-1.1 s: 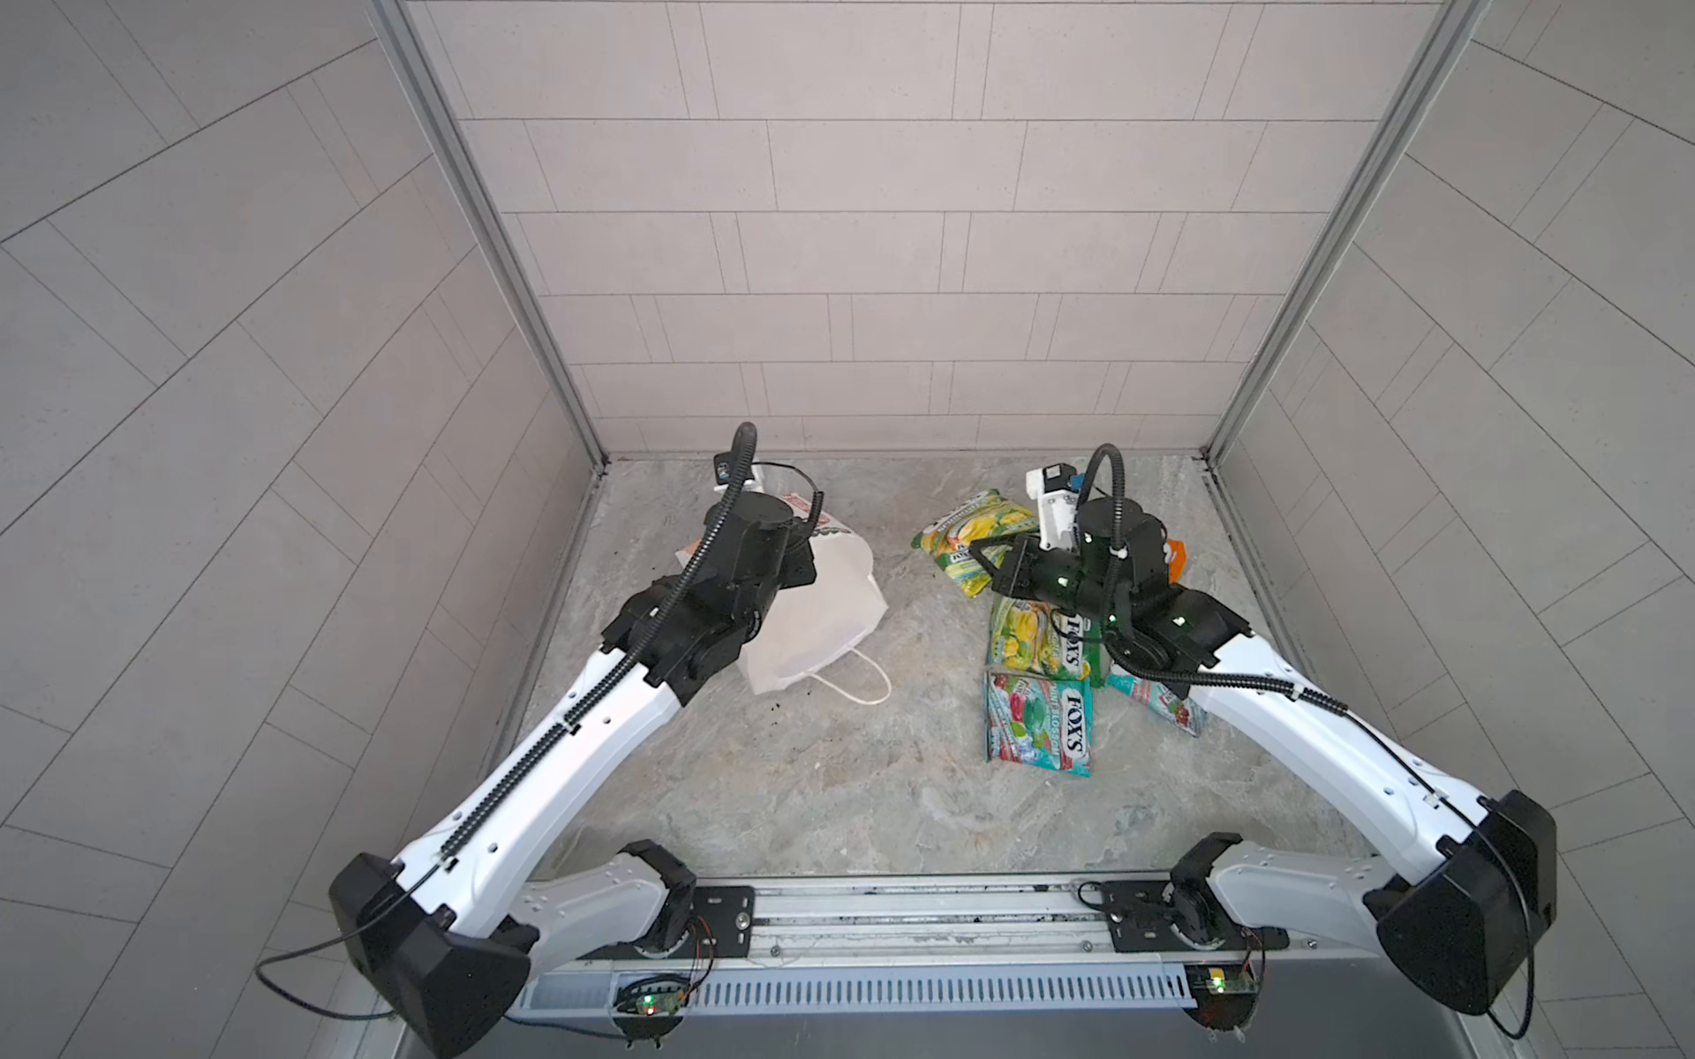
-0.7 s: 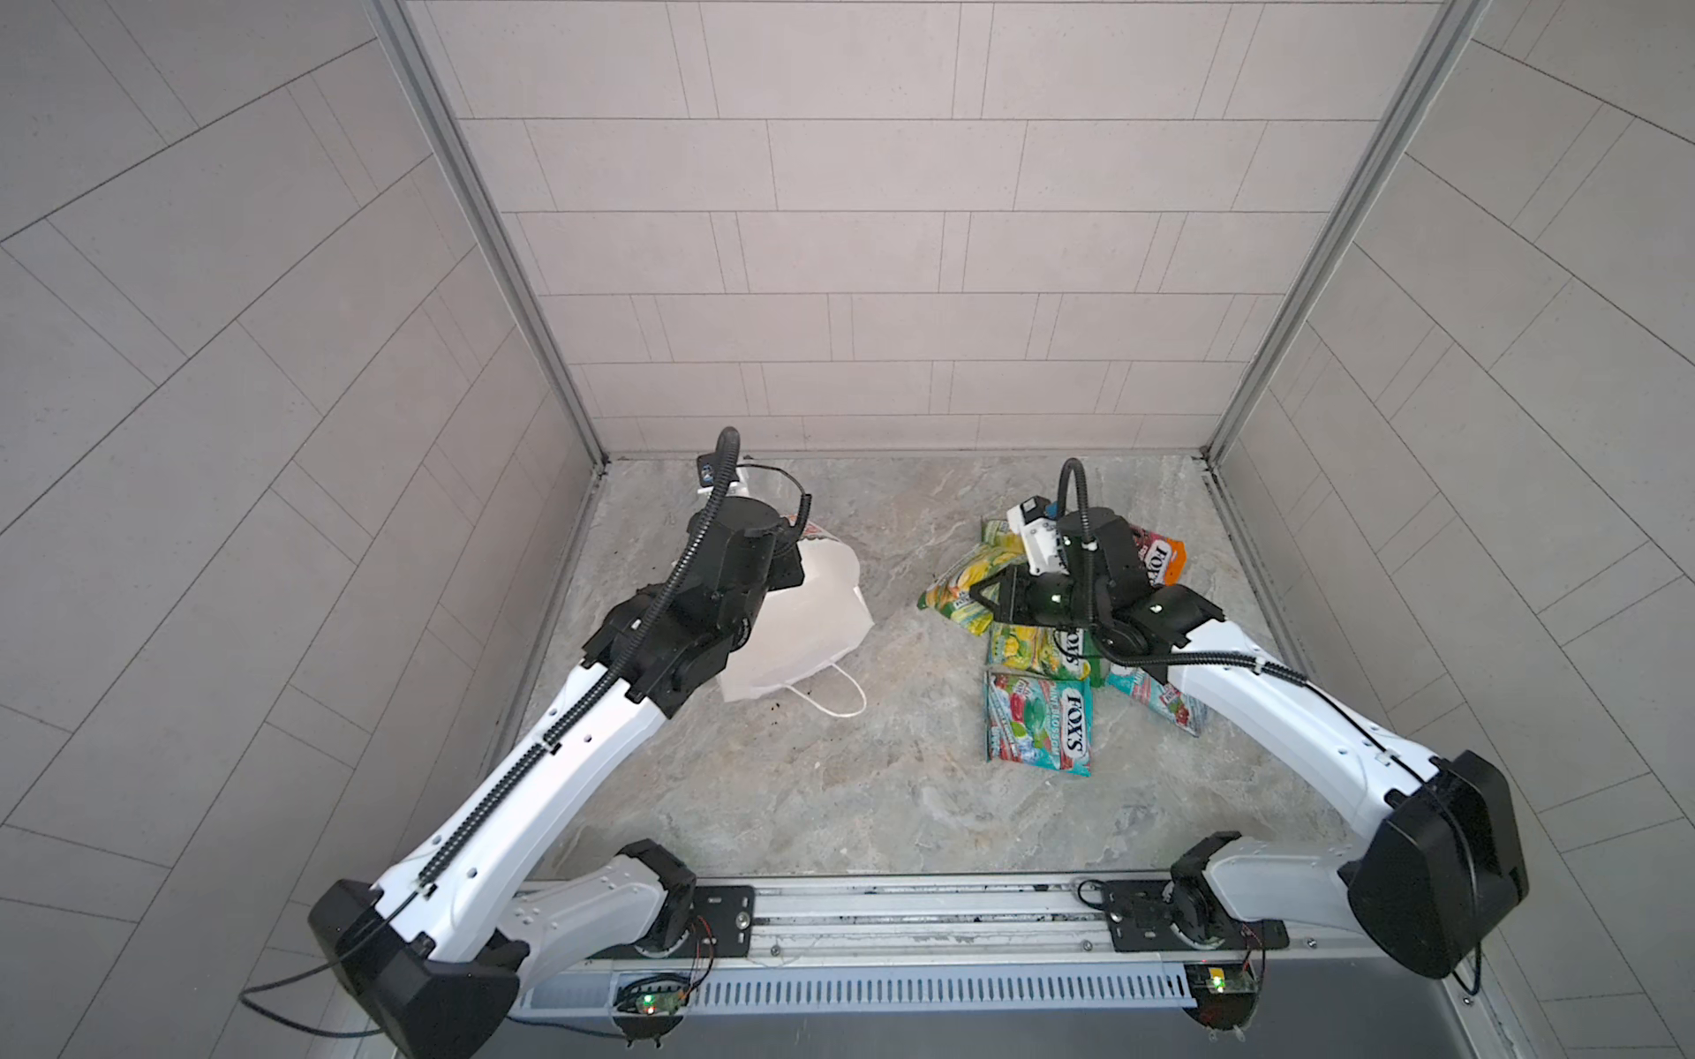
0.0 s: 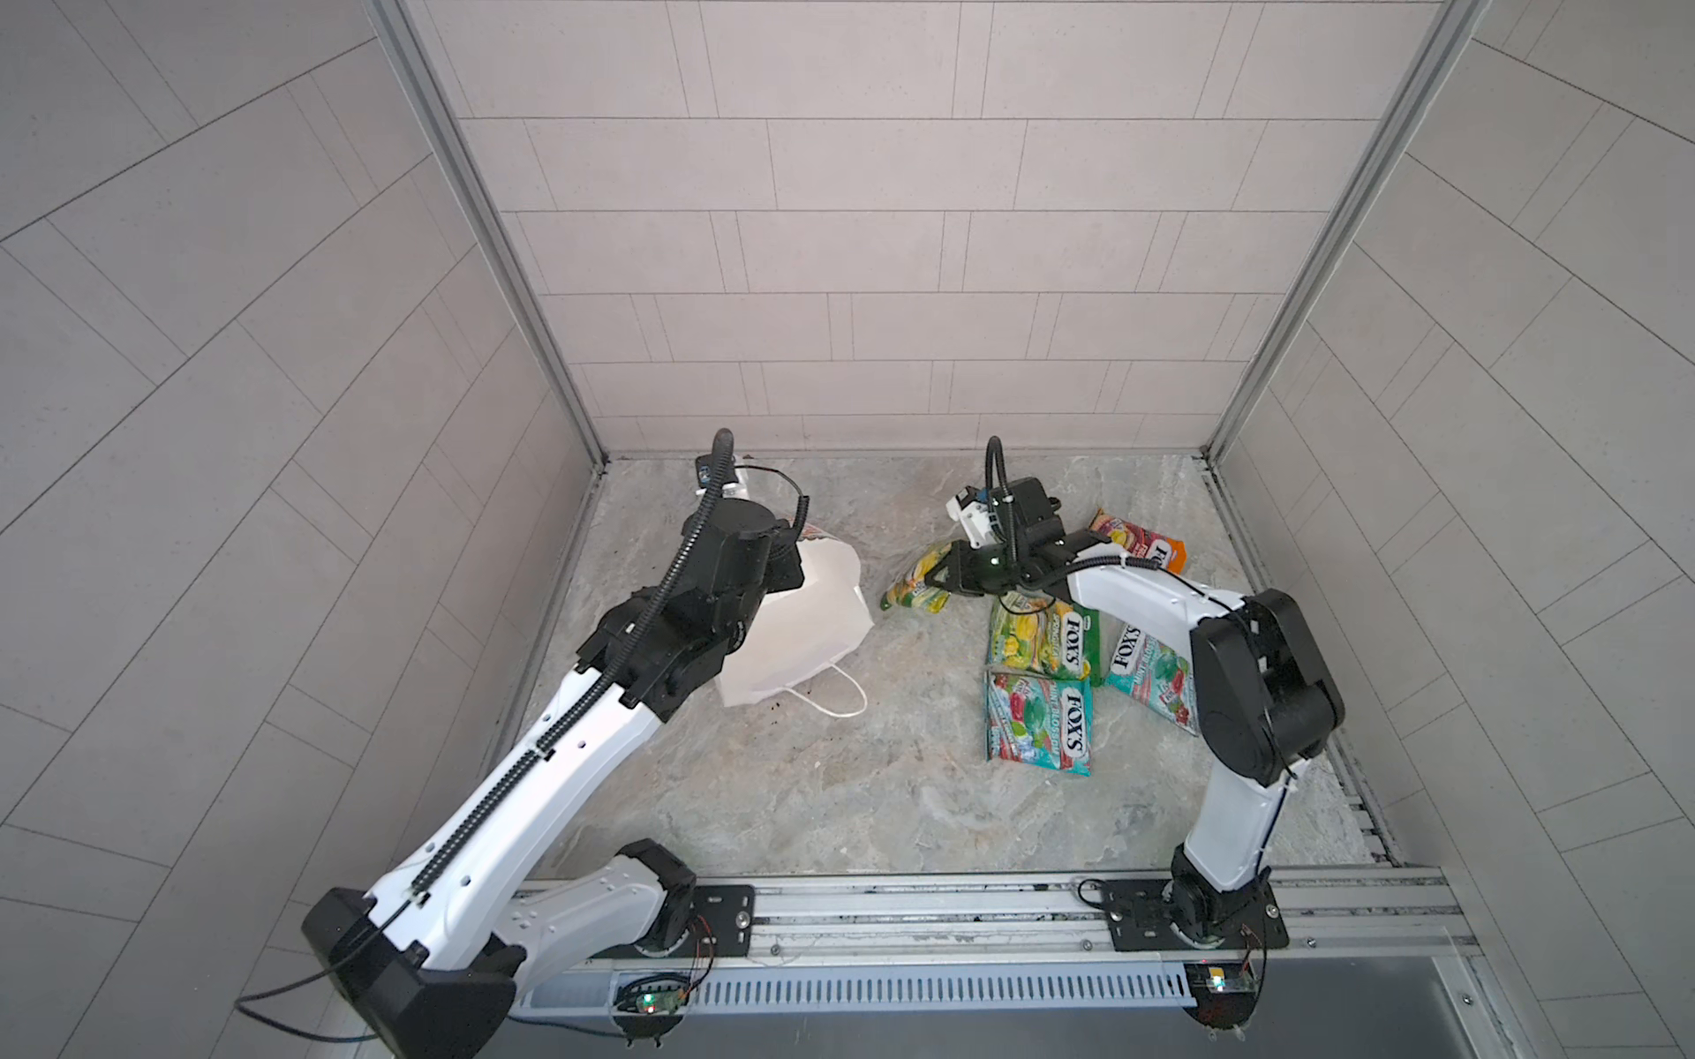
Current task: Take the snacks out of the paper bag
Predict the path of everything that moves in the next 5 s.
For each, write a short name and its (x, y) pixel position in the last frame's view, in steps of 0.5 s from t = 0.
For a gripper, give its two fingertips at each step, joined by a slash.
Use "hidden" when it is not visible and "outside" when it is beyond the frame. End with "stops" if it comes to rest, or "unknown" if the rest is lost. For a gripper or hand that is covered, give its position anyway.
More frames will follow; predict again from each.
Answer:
white paper bag with flower print: (779, 609) (787, 614) (805, 623) (846, 632) (901, 638) (939, 642) (962, 640) (977, 651) (922, 632) (898, 625) (895, 625)
left gripper: (779, 548)/(771, 556) (787, 552)/(780, 560) (803, 551)/(796, 560) (838, 545)/(834, 555) (888, 536)/(885, 545) (921, 528)/(919, 536) (941, 518)/(938, 528) (950, 529)/(947, 538) (876, 527)/(873, 537) (837, 509)/(828, 524) (768, 521)/(750, 537)
right gripper: (924, 575)/(930, 585) (935, 554)/(938, 566) (967, 540)/(968, 557) (1007, 530)/(1010, 546) (1034, 531)/(1040, 547) (1048, 533)/(1056, 549) (1052, 536)/(1060, 552) (1056, 537)/(1064, 553) (1057, 537)/(1065, 553) (1065, 542)/(1073, 558) (1108, 573)/(1120, 585)

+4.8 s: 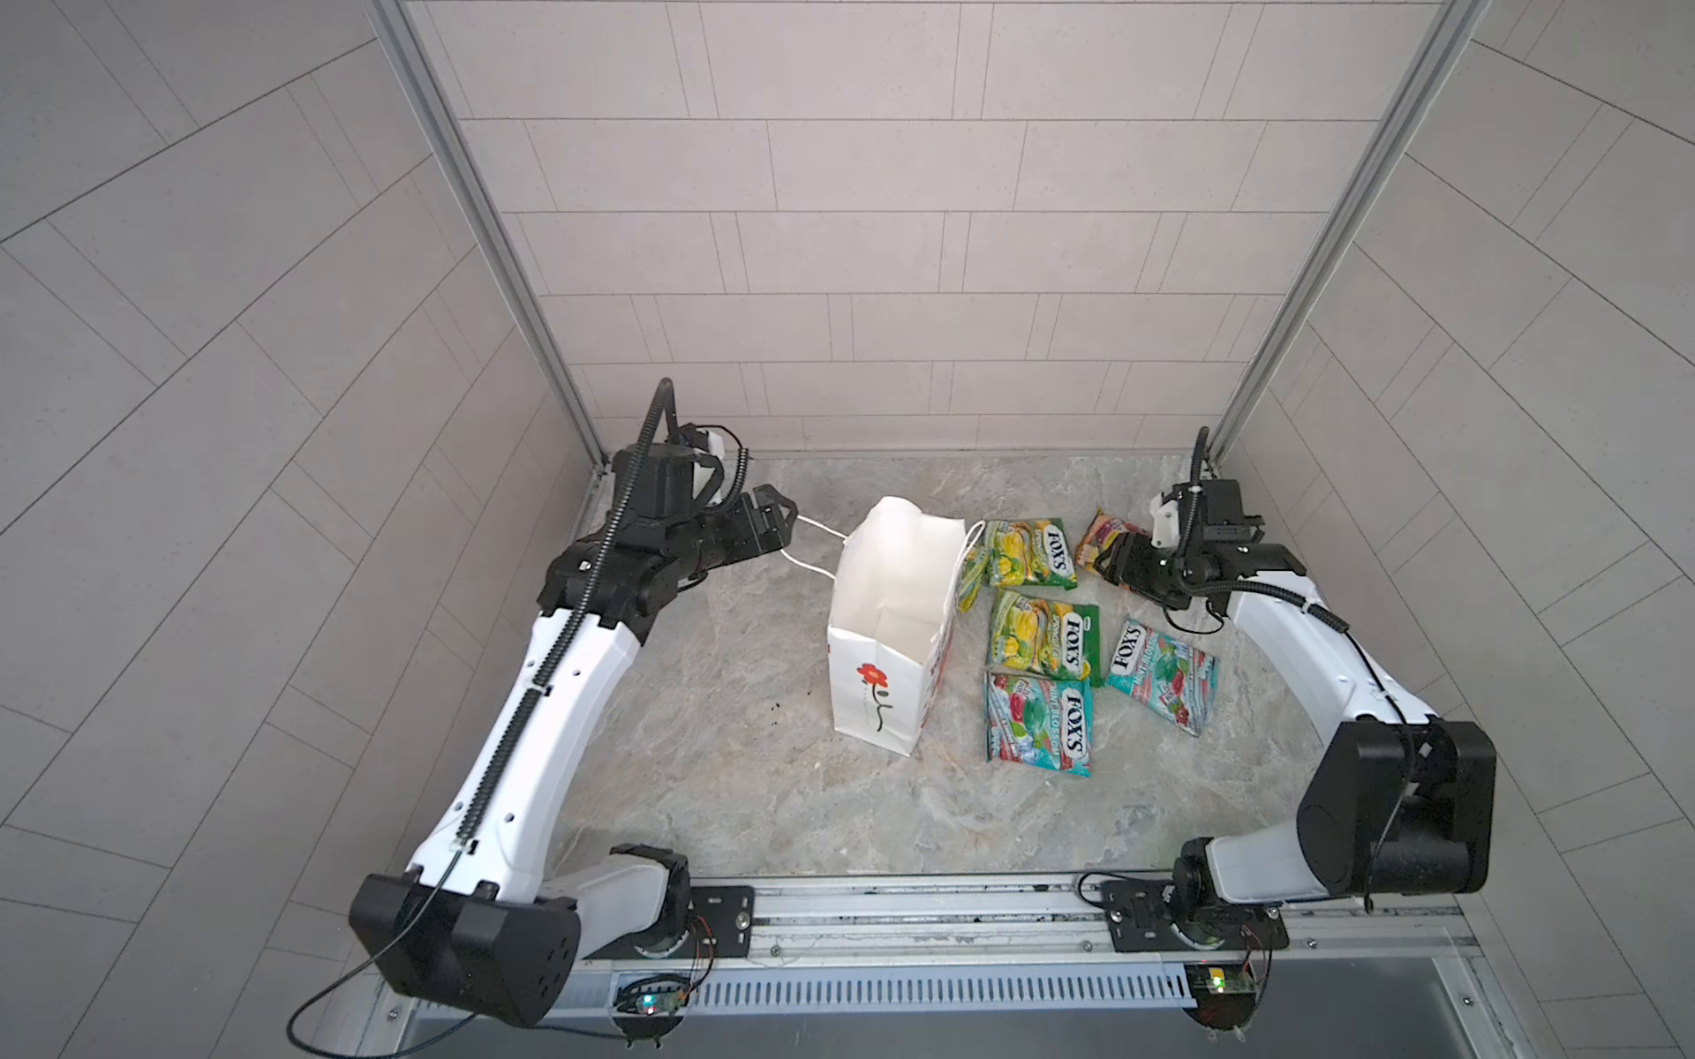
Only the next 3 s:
left gripper: (797, 506)/(787, 529) (710, 551)/(678, 551) (682, 595)/(651, 592) (667, 624)/(635, 619) stops
right gripper: (1094, 559)/(1102, 575) (1136, 601)/(1157, 606) (1130, 607)/(1154, 611) (1123, 613)/(1149, 616) (1112, 615)/(1133, 624) (1096, 609)/(1115, 630) (1096, 606)/(1115, 630)

